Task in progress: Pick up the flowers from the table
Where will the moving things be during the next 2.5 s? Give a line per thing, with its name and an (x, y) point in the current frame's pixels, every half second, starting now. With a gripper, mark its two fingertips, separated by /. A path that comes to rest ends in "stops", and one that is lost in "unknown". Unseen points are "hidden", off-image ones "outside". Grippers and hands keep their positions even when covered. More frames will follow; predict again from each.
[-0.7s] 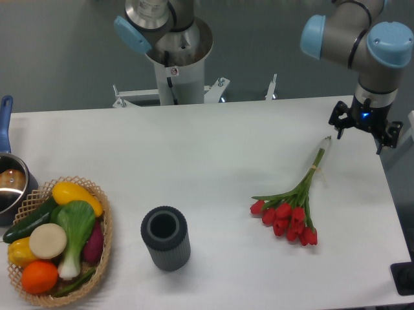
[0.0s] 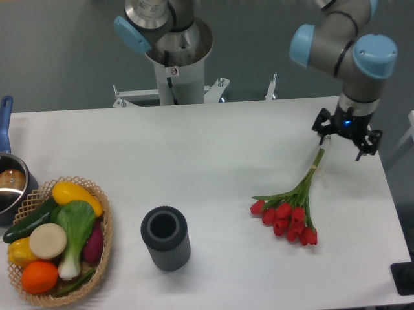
gripper: (358, 155)/(324, 141) (334, 169)/(303, 154) (321, 185)/(290, 170) (315, 198)/(284, 183) (298, 194)/(296, 193) (303, 186)/(303, 186)

